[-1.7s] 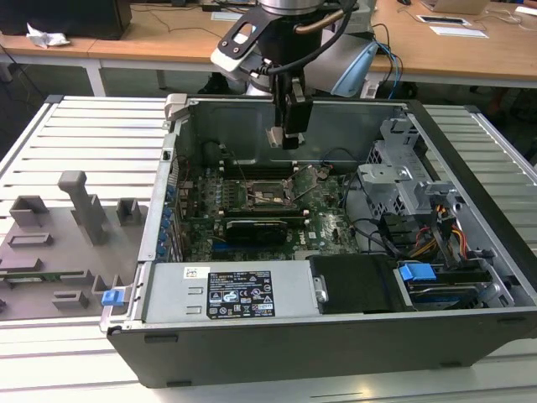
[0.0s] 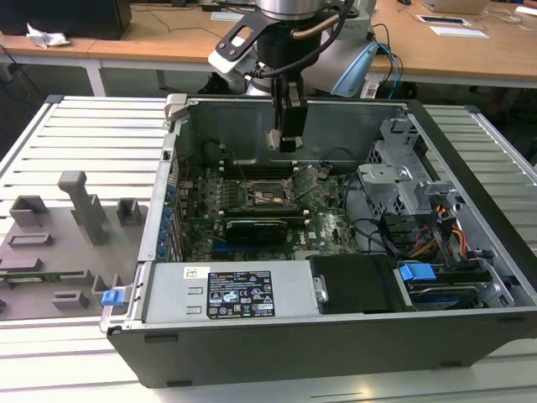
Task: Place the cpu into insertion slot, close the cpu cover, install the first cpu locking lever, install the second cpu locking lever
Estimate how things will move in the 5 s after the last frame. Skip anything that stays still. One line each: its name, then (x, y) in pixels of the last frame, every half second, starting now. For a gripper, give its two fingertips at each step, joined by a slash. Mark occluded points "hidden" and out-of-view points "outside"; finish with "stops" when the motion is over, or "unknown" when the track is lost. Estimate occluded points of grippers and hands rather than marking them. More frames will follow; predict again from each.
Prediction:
silver square CPU: (284, 140) (284, 141) (284, 143) (283, 144) (283, 144) (283, 145) (283, 145) (282, 147) (282, 148) (281, 151) (279, 156)
gripper: (287, 153)/(282, 134) (286, 154)/(282, 135) (286, 155)/(282, 136) (285, 156)/(282, 138) (285, 157)/(282, 138) (284, 158)/(282, 139) (284, 158)/(282, 140) (284, 159)/(281, 141) (283, 162)/(281, 143) (282, 164)/(279, 145) (281, 168)/(278, 150)

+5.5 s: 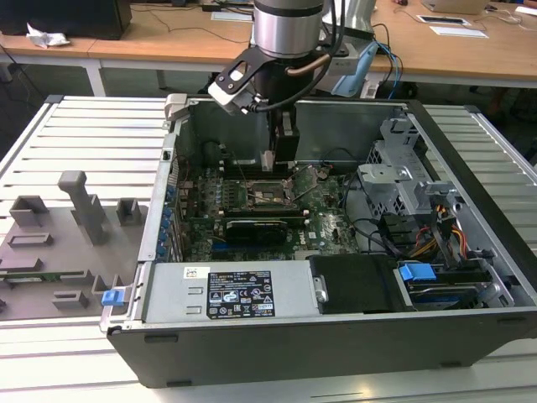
silver square CPU: (278, 160) (277, 165) (276, 170) (275, 173) (274, 175) (274, 178) (273, 182) (272, 186) stops
gripper: (280, 173)/(276, 155) (278, 179)/(275, 160) (278, 183)/(274, 164) (277, 186)/(274, 168) (276, 188)/(273, 170) (275, 189)/(272, 171) (274, 195)/(271, 177) (273, 197)/(271, 180) stops

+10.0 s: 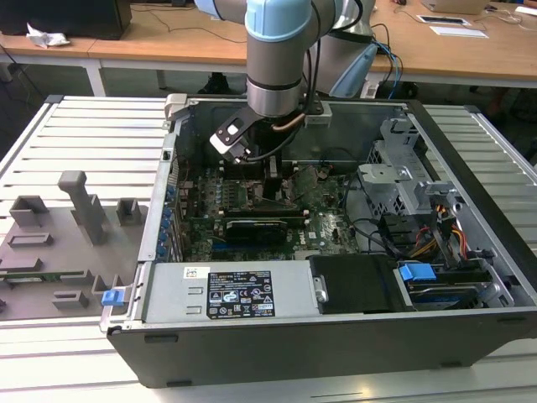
gripper: (269, 200)/(268, 185) (269, 193)/(269, 191) (269, 191)/(269, 190) (269, 190)/(269, 189) (269, 189)/(269, 189) (269, 188)/(269, 188) (270, 183)/(270, 183) (270, 179)/(270, 179) (271, 173)/(271, 173) (271, 171)/(271, 170) (279, 170)/(279, 170)

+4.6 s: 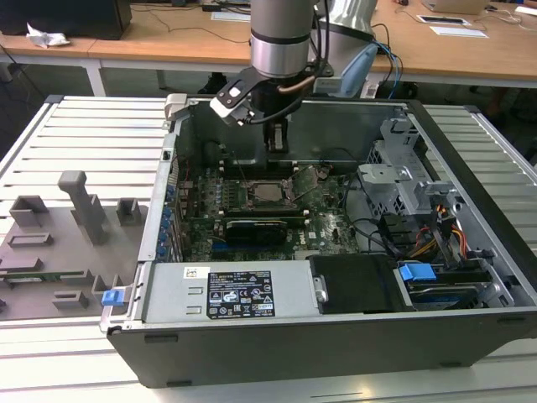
gripper: (273, 170)/(273, 170) (281, 170)/(281, 170) (285, 170)/(285, 170) (286, 170)/(286, 170) (288, 170)/(288, 170) (290, 170)/(290, 170) (292, 170)/(292, 170) (294, 170)/(294, 170) (297, 170)/(296, 170) (300, 170)/(300, 170) (302, 170)/(302, 170)

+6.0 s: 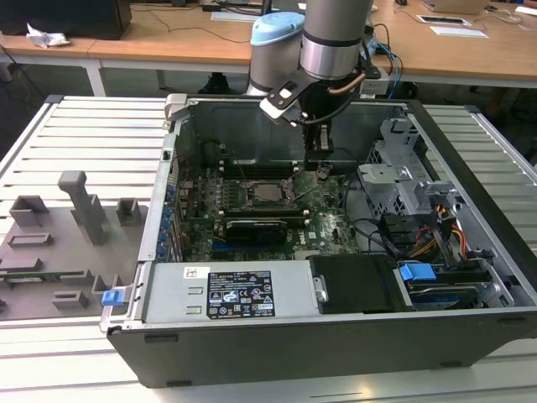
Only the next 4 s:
gripper: (308, 170)/(308, 170) (313, 170)/(313, 170) (319, 170)/(319, 170) (324, 172)/(324, 172) (326, 173)/(326, 172) (327, 174)/(327, 174) (325, 176)/(325, 176) (319, 176)/(319, 176) (316, 177)/(316, 176)

